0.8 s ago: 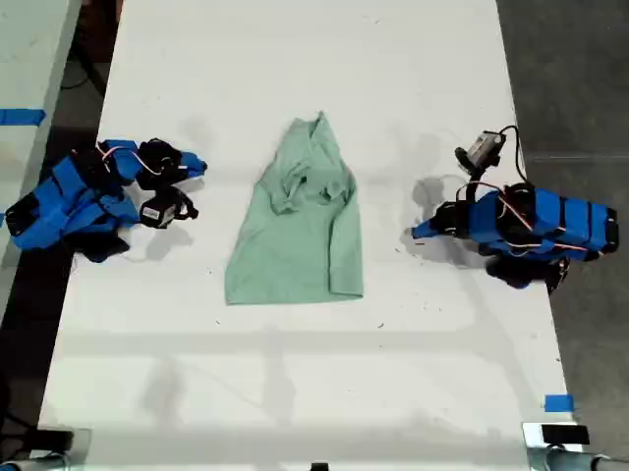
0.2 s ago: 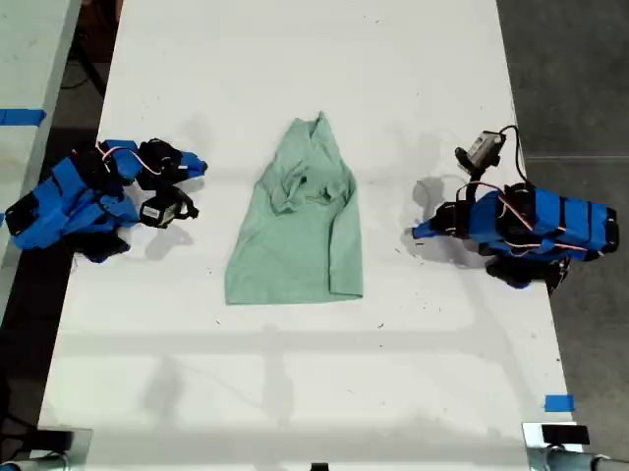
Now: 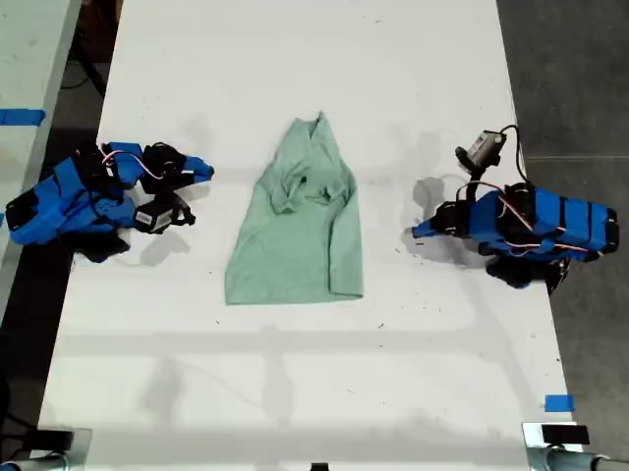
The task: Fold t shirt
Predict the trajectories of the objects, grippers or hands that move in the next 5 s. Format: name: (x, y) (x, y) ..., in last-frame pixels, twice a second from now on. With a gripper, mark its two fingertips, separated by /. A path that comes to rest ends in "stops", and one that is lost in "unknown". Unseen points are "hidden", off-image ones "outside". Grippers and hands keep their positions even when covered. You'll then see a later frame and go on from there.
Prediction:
robot's left gripper: (212, 176)/(212, 176) (225, 198)/(225, 198) (214, 260)/(220, 257) (223, 258)/(234, 256) (235, 264)/(247, 265) (232, 265)/(244, 266) (238, 266)/(238, 266) (253, 266)/(253, 266) (291, 251)/(292, 251) (307, 252)/(313, 252) (276, 242)/(295, 241)

